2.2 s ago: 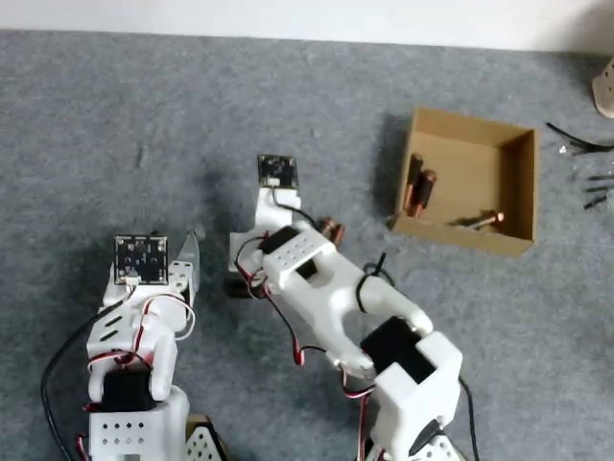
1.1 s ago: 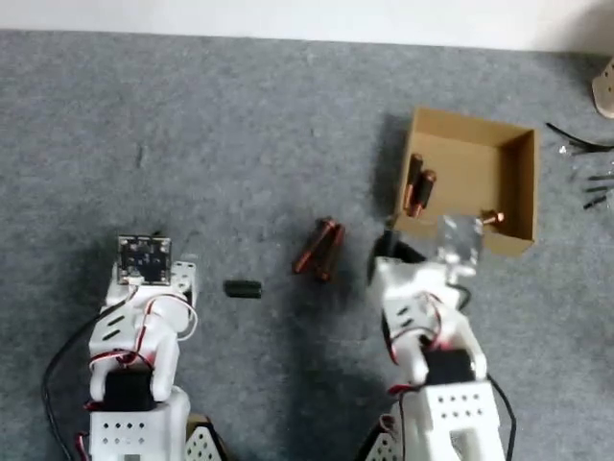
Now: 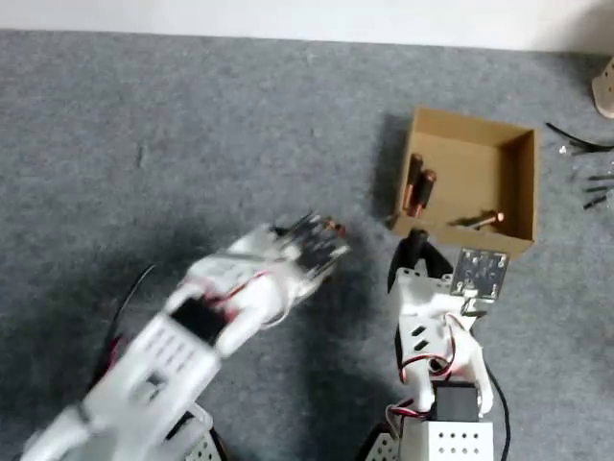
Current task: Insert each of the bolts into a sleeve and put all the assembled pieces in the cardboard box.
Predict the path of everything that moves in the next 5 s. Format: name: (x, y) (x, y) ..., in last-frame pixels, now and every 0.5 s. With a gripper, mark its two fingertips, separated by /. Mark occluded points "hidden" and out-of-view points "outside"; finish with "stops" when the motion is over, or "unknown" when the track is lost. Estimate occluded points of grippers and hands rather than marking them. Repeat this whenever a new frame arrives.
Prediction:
black sleeve: (414, 247) (414, 247) (414, 247) (414, 247) (414, 247) (415, 245) (415, 242) (415, 241) (415, 241) (410, 241) (379, 239)
copper bolt: (330, 253) hidden hidden hidden (330, 253) (330, 253) (332, 254) (334, 256) (337, 259) stops
left gripper: (297, 230)/(323, 255) (305, 236)/(331, 257) (301, 236)/(328, 255) (296, 236)/(324, 253) (294, 237)/(322, 252) (298, 239)/(324, 253) (303, 238)/(325, 252) (308, 238)/(327, 251) (319, 240)/(331, 248) (313, 229)/(325, 239) (295, 208)/(307, 215)
right gripper: (404, 240)/(424, 241) (404, 240)/(424, 241) (404, 240)/(424, 241) (404, 240)/(424, 241) (404, 240)/(424, 241) (404, 239)/(424, 240) (405, 236)/(425, 237) (405, 235)/(425, 236) (405, 235)/(425, 236) (399, 236)/(419, 236) (369, 235)/(388, 233)

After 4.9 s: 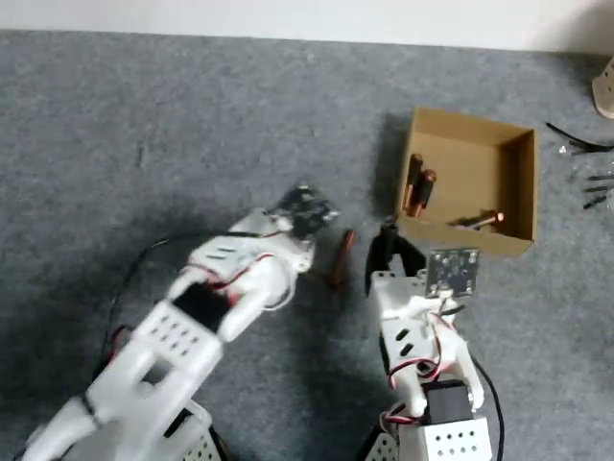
black sleeve: (387, 241) (350, 236) (329, 237) (325, 232) (315, 238) (305, 248) stops
copper bolt: hidden (285, 204) (275, 200) (275, 200) (287, 209) (289, 213) (287, 215) (286, 217) (284, 223) (286, 226) (297, 234)
left gripper: (297, 213)/(309, 221) (282, 194)/(296, 202) (269, 191)/(287, 200) (268, 194)/(287, 201) (276, 201)/(295, 209) (276, 202)/(295, 209) (274, 203)/(293, 209) (272, 206)/(292, 210) (270, 211)/(290, 214) (273, 214)/(293, 217) (290, 223)/(306, 226)
right gripper: (377, 237)/(395, 235) (339, 235)/(359, 230) (319, 238)/(338, 230) (315, 233)/(335, 225) (305, 237)/(323, 228) (293, 247)/(312, 235) (290, 248)/(309, 237) (290, 248)/(309, 237) (290, 249)/(309, 239) (290, 250)/(310, 239) (294, 250)/(314, 239)

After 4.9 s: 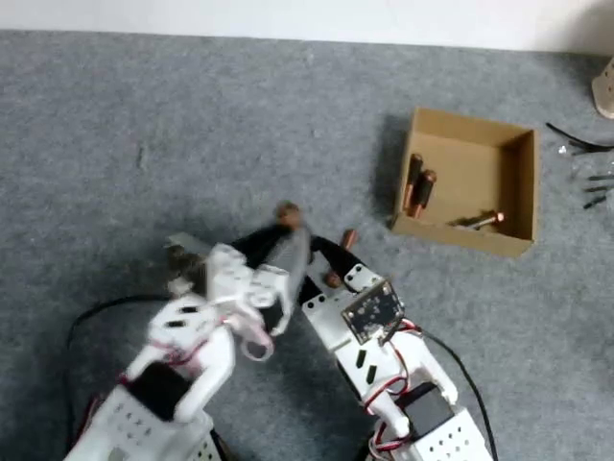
black sleeve: (304, 251) (309, 250) (316, 248) (324, 245) (345, 241) (370, 238) (394, 234) (434, 174) hidden hidden hidden
copper bolt: (296, 233) (304, 237) (317, 244) (324, 241) (345, 237) (370, 234) (395, 230) (435, 170) hidden hidden hidden
left gripper: (288, 223)/(304, 226) (296, 223)/(314, 225) (283, 219)/(337, 239) (286, 212)/(342, 231) (262, 210)/(304, 224) (230, 209)/(255, 217) (199, 208)/(205, 210) stops
right gripper: (293, 250)/(313, 239) (299, 249)/(319, 239) (306, 245)/(328, 236) (314, 239)/(336, 231) (335, 235)/(357, 228) (359, 231)/(381, 226) (383, 228)/(405, 225) (422, 171)/(442, 170) (448, 185)/(464, 194) (438, 182)/(471, 204) (401, 187)/(435, 192)

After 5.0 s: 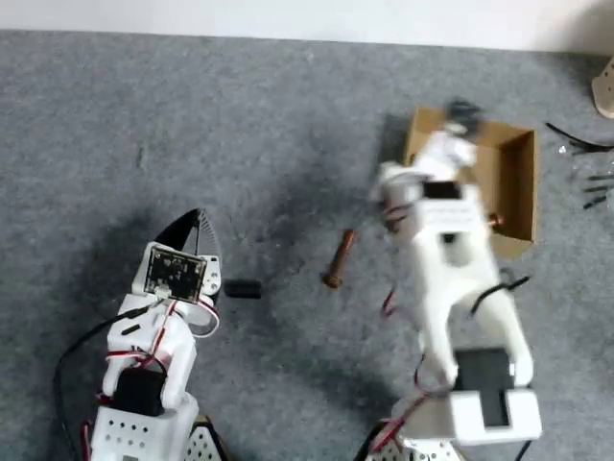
copper bolt: (341, 259) hidden hidden (341, 259) (341, 259) (335, 258) (317, 249) (302, 230) (301, 230) hidden hidden
left gripper: (198, 209)/(203, 210) (171, 206)/(177, 206) stops
right gripper: (401, 187)/(435, 192) (301, 247)/(336, 237) (313, 253)/(348, 247) (330, 261)/(362, 260) (331, 263)/(359, 264) (330, 265)/(348, 260) (320, 260)/(331, 250) (306, 241)/(318, 231) (305, 235)/(325, 230) (304, 232)/(326, 240) (303, 230)/(326, 244)

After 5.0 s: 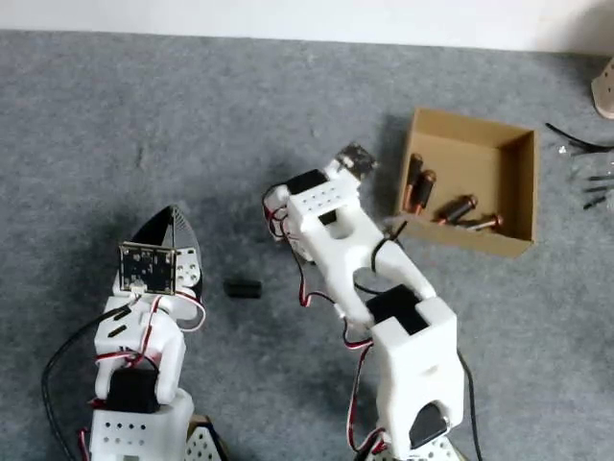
copper bolt: hidden hidden (315, 216) (310, 212) (313, 217) (321, 229) (330, 236) (336, 237) (351, 233) (349, 238) (348, 239)
left gripper: (171, 206)/(177, 206) (171, 206)/(177, 206) (171, 206)/(177, 206) (173, 206)/(179, 206) (174, 206)/(179, 206) (174, 206)/(179, 206) (185, 212)/(191, 214) (231, 246)/(241, 250) (240, 270)/(248, 290) (240, 275)/(246, 297) (241, 279)/(245, 297)
right gripper: (303, 230)/(326, 244) (319, 224)/(334, 249) (321, 210)/(336, 231) (322, 208)/(334, 227) (327, 210)/(337, 226) (334, 214)/(345, 227) (340, 218)/(351, 228) (344, 220)/(356, 230) (362, 217)/(372, 229) (359, 222)/(370, 233) (359, 223)/(369, 234)

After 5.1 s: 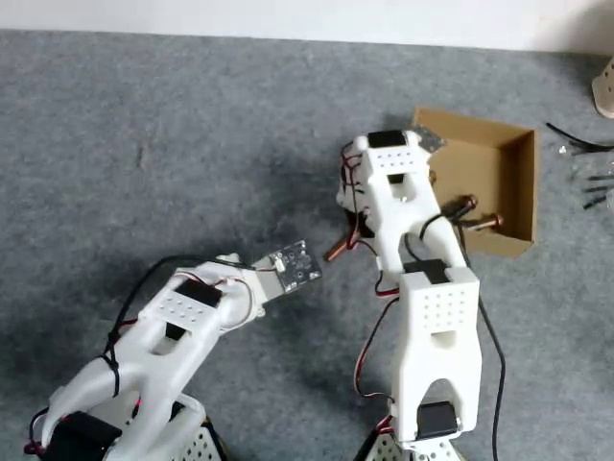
copper bolt: (348, 239) (348, 239) (317, 252) (282, 264) (268, 268) (295, 276) (327, 266) (337, 243) (319, 226) (316, 214) (323, 211)
black sleeve: hidden hidden hidden hidden hidden hidden hidden hidden (219, 241) (241, 248) (269, 255)
left gripper: (241, 280)/(245, 297) (241, 280)/(245, 297) (237, 265)/(245, 278) (210, 251)/(222, 258) (193, 245)/(206, 250) (194, 245)/(207, 250) (200, 244)/(214, 250) (204, 243)/(217, 249) (213, 236)/(227, 241) (240, 239)/(253, 246) (271, 242)/(284, 250)
right gripper: (359, 223)/(369, 234) (359, 223)/(369, 234) (318, 237)/(332, 243) (280, 248)/(295, 252) (266, 252)/(281, 255) (288, 257)/(303, 258) (325, 248)/(339, 251) (335, 224)/(349, 228) (317, 204)/(332, 207) (312, 195)/(328, 197) (323, 197)/(342, 200)

